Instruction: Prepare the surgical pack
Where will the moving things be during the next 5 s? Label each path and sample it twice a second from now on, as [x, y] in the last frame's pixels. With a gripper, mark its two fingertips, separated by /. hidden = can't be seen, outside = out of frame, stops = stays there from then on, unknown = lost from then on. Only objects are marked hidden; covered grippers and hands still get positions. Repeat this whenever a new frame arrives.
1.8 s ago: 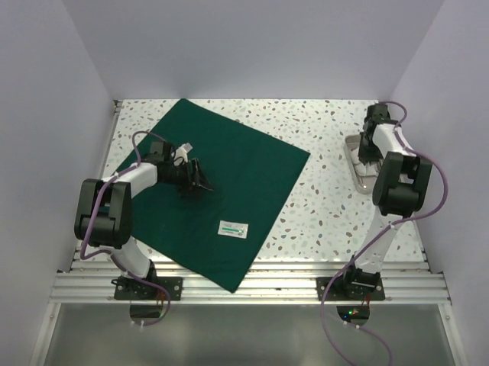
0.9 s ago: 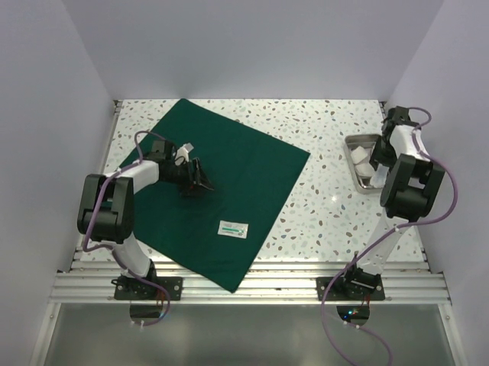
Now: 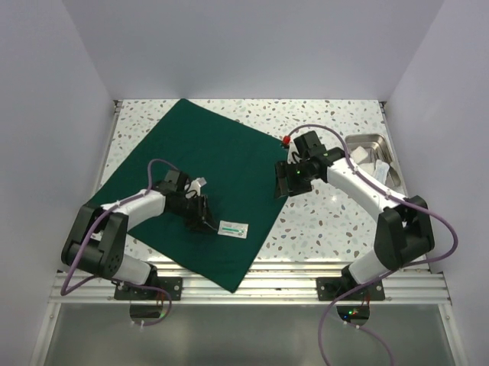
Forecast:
white and green suture packet: [233, 230] [234, 230] [235, 230] [236, 229] [238, 227] [241, 224] [241, 221] [242, 219] stops
robot's left gripper: [213, 231]/[218, 228] [219, 232]/[223, 229] [219, 234]/[224, 230] [221, 237]/[226, 232] [224, 231]/[227, 228] [227, 220]/[227, 220] [228, 213]/[228, 213] [230, 210]/[230, 210] [232, 208]/[232, 208] [232, 208]/[232, 208] [233, 204]/[235, 203]
robot's right gripper: [275, 196]/[289, 195] [272, 198]/[285, 196] [273, 201]/[286, 199] [273, 201]/[285, 198] [273, 201]/[285, 198] [270, 204]/[282, 202] [254, 211]/[264, 212] [244, 213]/[254, 214] [239, 213]/[248, 214] [237, 219]/[244, 220] [239, 221]/[241, 221]

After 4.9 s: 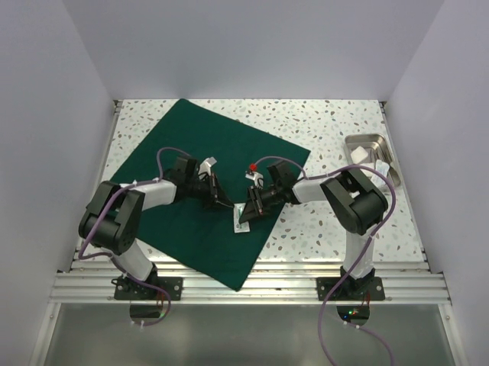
steel tray: [373, 163] [373, 163] [373, 163] [382, 163] [384, 163] [379, 165] [371, 167] stops
white and green suture packet: [241, 217] [239, 205] [327, 154] [362, 161] [377, 160] [373, 163] [363, 168] [361, 172] [362, 172] [362, 171] hidden
pale translucent packet: [380, 172] [380, 172] [380, 172] [389, 173] [392, 174] [384, 176] [373, 178] [368, 179] [368, 179] hidden hidden
white gauze pad: [359, 155] [359, 155] [359, 155] [371, 154] [371, 154] [367, 155] [362, 156] [359, 156] [359, 156] hidden hidden
flat white gauze square: [367, 169] [367, 169] [367, 169] [376, 169] [378, 169] [372, 169] [363, 170] [359, 171] [359, 171] [359, 171] hidden
robot's left gripper: [234, 206]/[234, 206] [210, 187]/[220, 179] [202, 195]/[214, 189] [202, 193]/[213, 187] [202, 194]/[213, 189] [203, 195]/[214, 189] [204, 197]/[215, 191] [204, 198]/[215, 193] [205, 200]/[216, 194] [190, 186]/[203, 181] [177, 192]/[191, 187]
robot's right gripper: [239, 221]/[241, 222] [240, 209]/[241, 209] [325, 156]/[326, 156] [367, 162]/[367, 163] [374, 159]/[374, 160] [384, 163]/[385, 164] [359, 169]/[360, 169] [361, 169]/[364, 171] [361, 169]/[370, 176] [277, 157]/[280, 158] [269, 176]/[270, 176]

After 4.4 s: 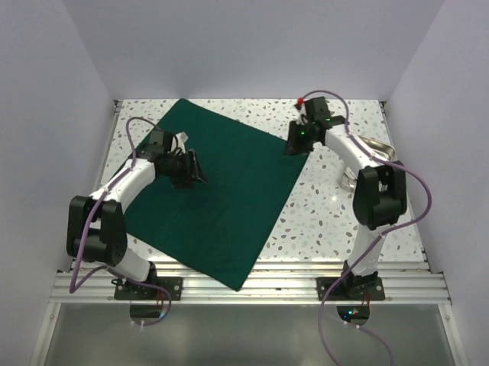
green surgical drape: [206, 188] [214, 189] [227, 190] [240, 190] stops
robot's left gripper: [194, 186]/[206, 181] [177, 192]/[191, 187] [177, 188]/[190, 183] [162, 192]/[172, 188] [138, 196]/[143, 192] [139, 190]/[146, 185] [155, 188]/[163, 183] [160, 188]/[167, 183] [160, 189]/[168, 184] stops
robot's right gripper: [286, 153]/[290, 154] [268, 175]/[269, 176] [288, 177]/[290, 178] [307, 181]/[311, 182] [317, 174]/[324, 177] [342, 141]/[366, 150] [344, 143]/[357, 149] [346, 151]/[353, 154] [353, 152]/[353, 152] [356, 156]/[357, 157] [359, 158]/[360, 158]

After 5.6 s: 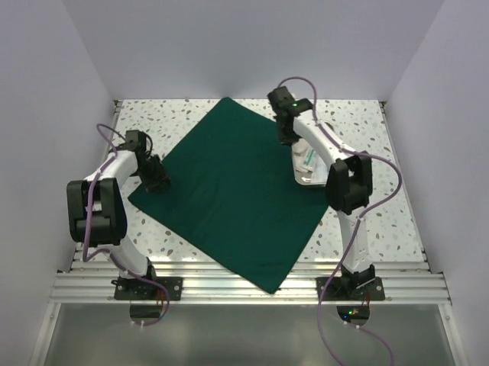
steel tray: [314, 154] [268, 183] [262, 186] [258, 188] [258, 188] [252, 193] [246, 193] [240, 195] [240, 196] [241, 197] [244, 188]
white and green suture packet: [309, 159] [259, 191] [257, 193] [257, 194] [257, 194] [254, 199] [249, 197] [244, 197] [244, 198] [244, 200] [247, 191]
pale translucent packet: [322, 166] [273, 196] [272, 199] [271, 201] [271, 201] [269, 198] [259, 188] [252, 185] [253, 187] [254, 188] [257, 181]
white gauze pad: [300, 147] [246, 183] [244, 184] [242, 185] [242, 185] [236, 197] [234, 207] [231, 211] [231, 211] [230, 212] [232, 202]
flat white gauze square: [305, 164] [256, 197] [254, 199] [254, 201] [254, 201] [253, 203] [253, 202] [250, 202] [250, 204] [251, 205] [253, 196]
thin steel instruments: hidden hidden hidden [262, 178] [262, 178] [250, 181] [236, 187] [228, 191] [228, 192] [230, 192] [233, 182]
robot's left gripper: [163, 190]/[171, 185] [162, 191]/[170, 186] [167, 187]/[176, 182] [205, 158]/[216, 156] [225, 161]/[236, 160] [223, 176]/[225, 175] [209, 184]/[211, 184] [206, 168]/[210, 167] [187, 190]/[189, 190] [205, 209]/[205, 209] [210, 196]/[210, 196]
robot's right gripper: [291, 144]/[292, 143] [234, 185]/[235, 184] [234, 197]/[245, 189] [291, 187]/[307, 190] [283, 203]/[296, 210] [277, 184]/[288, 190] [259, 159]/[270, 164] [249, 162]/[260, 167] [260, 166]/[276, 168] [266, 180]/[280, 180] [269, 179]/[273, 179]

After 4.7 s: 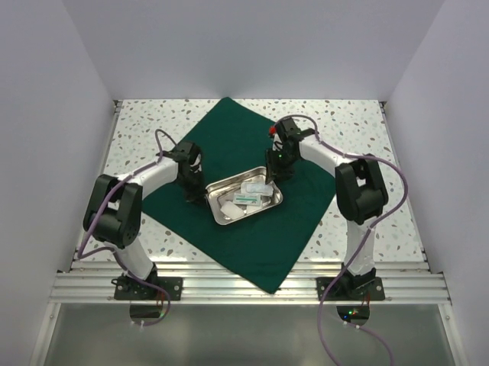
steel tray: [244, 195] [244, 180] [241, 176] stops
white and green suture packet: [247, 199] [248, 183] [243, 180] stops
pale translucent packet: [257, 188] [257, 174] [254, 171] [254, 171] [254, 171] [254, 172] stops
white gauze pad: [231, 210] [232, 194] [228, 190] [228, 190] [228, 190] [228, 190] [227, 191] [229, 192] [230, 191] [227, 188] [226, 188]
flat white gauze square: [253, 204] [253, 188] [248, 185] stops
thin steel instruments: [232, 190] [233, 174] [229, 170] [230, 170] [230, 170] [230, 171] [230, 172] [232, 172] stops
robot's left gripper: [207, 206]/[208, 205] [210, 188]/[210, 188] [204, 185]/[206, 184] [198, 186]/[206, 183] [195, 191]/[201, 188] [208, 194]/[211, 193] [207, 201]/[211, 199] [190, 194]/[193, 193] [192, 193]/[192, 193] [187, 188]/[187, 188] [172, 177]/[179, 172]
robot's right gripper: [267, 183]/[274, 183] [268, 169]/[271, 169] [263, 166]/[268, 166] [254, 161]/[274, 161] [260, 161]/[282, 163] [260, 170]/[273, 172] [263, 182]/[273, 183] [279, 163]/[294, 166] [299, 187]/[299, 187] [297, 192]/[298, 192] [269, 162]/[287, 165]

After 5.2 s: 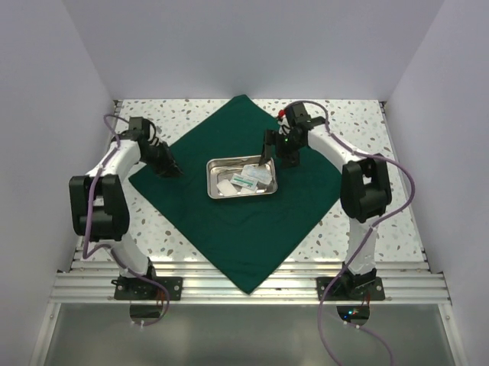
robot's left gripper: [180, 175]/[183, 173] [207, 185]/[209, 183] [207, 189]/[209, 187] [207, 191]/[209, 190] [207, 192]/[210, 190] [208, 194]/[212, 191] [198, 194]/[209, 187] [174, 184]/[185, 179] [162, 192]/[174, 186] [160, 196]/[173, 189] [162, 201]/[174, 195]
robot's right gripper: [261, 165]/[279, 168] [259, 174]/[275, 177] [265, 181]/[272, 182] [264, 183]/[271, 184] [264, 185]/[272, 186] [264, 186]/[275, 188] [273, 175]/[296, 176] [259, 208]/[278, 200] [245, 280]/[253, 262] [234, 286]/[240, 276] [238, 289]/[245, 277]

